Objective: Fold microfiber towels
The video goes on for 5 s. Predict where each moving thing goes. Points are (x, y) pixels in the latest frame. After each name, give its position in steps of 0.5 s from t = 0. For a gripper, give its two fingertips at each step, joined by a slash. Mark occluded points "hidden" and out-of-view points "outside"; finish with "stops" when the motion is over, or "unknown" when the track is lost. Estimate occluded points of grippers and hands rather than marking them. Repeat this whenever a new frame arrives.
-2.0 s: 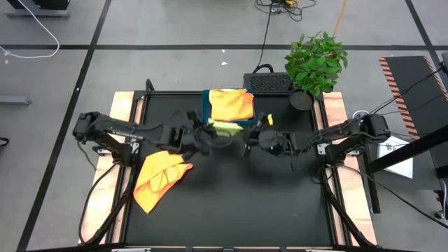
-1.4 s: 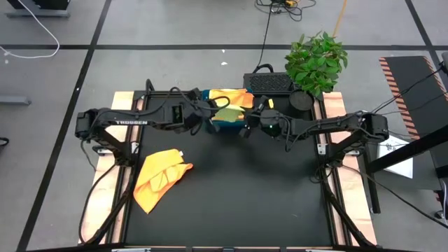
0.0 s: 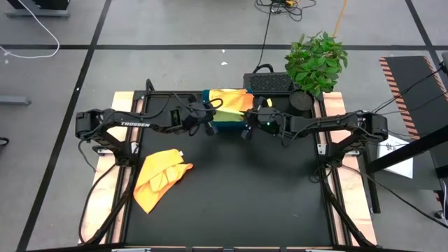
green microfiber towel: (228, 115) (230, 109) (231, 102) stops
left gripper: (216, 111)/(217, 113) (215, 109)/(214, 112) (214, 106)/(211, 112) (211, 106)/(207, 113) (201, 106)/(200, 115) (197, 141)/(196, 148) (193, 155)/(193, 161) (191, 164)/(190, 171) (179, 167)/(177, 181) (170, 168)/(168, 184) (168, 169)/(166, 182)
right gripper: (242, 112)/(241, 114) (242, 104)/(241, 113) (244, 95)/(241, 113) (245, 94)/(241, 114) (243, 101)/(238, 115) (238, 144)/(236, 156) (238, 176)/(239, 188) (237, 185)/(238, 195) (235, 185)/(237, 195) stops

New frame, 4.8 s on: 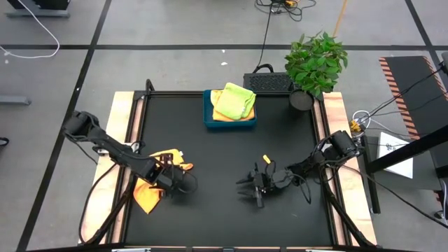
orange microfiber towel: (159, 178) (159, 176) (159, 175) (159, 175) (159, 175) (160, 174) (181, 184) (190, 187) (193, 185) stops
left gripper: (168, 169)/(166, 184) (167, 170)/(166, 178) (167, 170)/(167, 176) (167, 170)/(167, 176) (167, 170)/(167, 175) (168, 167)/(167, 171) (185, 170)/(184, 173) (192, 170)/(191, 173) (193, 170)/(193, 172) (194, 172)/(193, 175) (192, 178)/(191, 181)
right gripper: (235, 183)/(237, 193) (235, 182)/(236, 192) (235, 182)/(236, 192) (235, 182)/(236, 192) (235, 182)/(236, 192) (235, 182)/(236, 192) (222, 175)/(222, 187) (218, 177)/(216, 188) (220, 172)/(218, 183) (220, 172)/(217, 182) (219, 176)/(216, 184)

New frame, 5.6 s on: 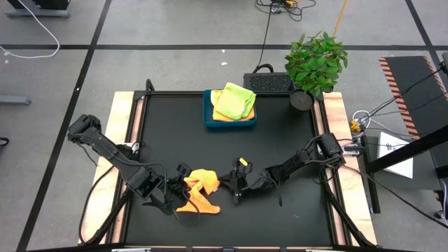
orange microfiber towel: (197, 192) (197, 192) (197, 193) (195, 196) (197, 198) (196, 199) (198, 200) (203, 199) (211, 198) stops
left gripper: (189, 188)/(188, 190) (189, 188)/(188, 190) (188, 187)/(187, 190) (193, 184)/(192, 186) (199, 188)/(198, 190) (197, 193)/(196, 195) (190, 197)/(187, 201) (180, 199)/(176, 207) (180, 196)/(173, 209) (198, 190)/(192, 204) (217, 173)/(217, 185)
right gripper: (218, 178)/(217, 182) (219, 183)/(219, 192) (216, 173)/(217, 187) (217, 175)/(217, 190) (215, 178)/(216, 191) (215, 182)/(216, 188) (220, 181)/(221, 184) (227, 177)/(227, 179) (232, 175)/(232, 177) (232, 175)/(232, 177) (231, 168)/(232, 170)

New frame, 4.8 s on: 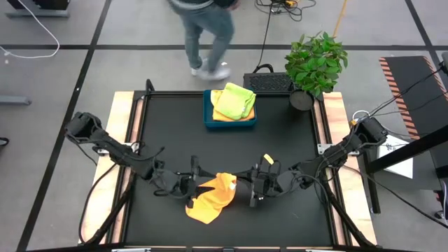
orange microfiber towel: (211, 198) (212, 191) (213, 191) stops
left gripper: (216, 176)/(214, 188) (219, 167)/(221, 181) (220, 163)/(223, 172) (222, 164)/(224, 168) (225, 170)/(225, 172) (226, 171)/(226, 173) (226, 169)/(226, 172) (227, 168)/(226, 170) (227, 172)/(226, 175) (228, 176)/(226, 179) (229, 171)/(228, 174)
right gripper: (232, 174)/(232, 176) (230, 158)/(230, 160) (230, 158)/(230, 160) (232, 162)/(232, 165) (238, 169)/(238, 171) (240, 169)/(239, 174) (237, 167)/(236, 174) (235, 164)/(232, 174) (234, 165)/(231, 175) (234, 166)/(232, 177) (233, 168)/(232, 179)

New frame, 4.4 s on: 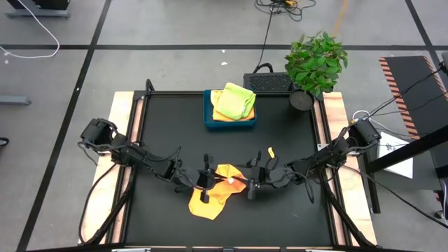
orange microfiber towel: (216, 190) (216, 190) (216, 190) (216, 189) (216, 186) (213, 177) (210, 169) (209, 164) (209, 163) (209, 161) (209, 168)
left gripper: (227, 177)/(226, 180) (229, 172)/(227, 175) (230, 167)/(229, 170) (229, 162)/(228, 165) (223, 157)/(223, 160) (212, 150)/(212, 153) (201, 143)/(202, 146) (197, 140)/(197, 143) (197, 140)/(197, 142) (197, 139)/(197, 141) (189, 148)/(189, 150)
right gripper: (234, 165)/(232, 176) (233, 167)/(232, 179) (233, 170)/(232, 181) (234, 167)/(232, 178) (236, 161)/(233, 171) (234, 164)/(231, 175) (231, 167)/(229, 178) (226, 167)/(223, 178) (218, 165)/(214, 175) (211, 163)/(205, 172) (223, 174)/(219, 181)

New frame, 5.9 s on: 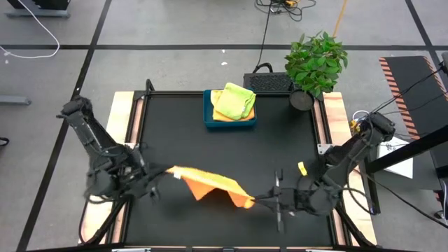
orange microfiber towel: (211, 185) (190, 180) (174, 176) (181, 176) (187, 176) (189, 177) (190, 177) (190, 177) (196, 178) (203, 180) (208, 181)
left gripper: (171, 167)/(171, 170) (171, 164)/(171, 167) (171, 161)/(171, 164) (176, 157)/(176, 160) (182, 153)/(182, 156) (183, 153)/(183, 156) (183, 153)/(183, 156) (183, 154)/(183, 157) (178, 158)/(178, 160) (173, 162)/(173, 165) (169, 166)/(169, 169)
right gripper: (253, 198)/(252, 201) (247, 188)/(247, 190) (240, 179)/(241, 183) (225, 178)/(226, 186) (211, 177)/(211, 190) (208, 181)/(208, 192) (209, 187)/(209, 193) (209, 192)/(209, 195) (220, 189)/(220, 191) (234, 184)/(233, 186) (244, 179)/(244, 182)

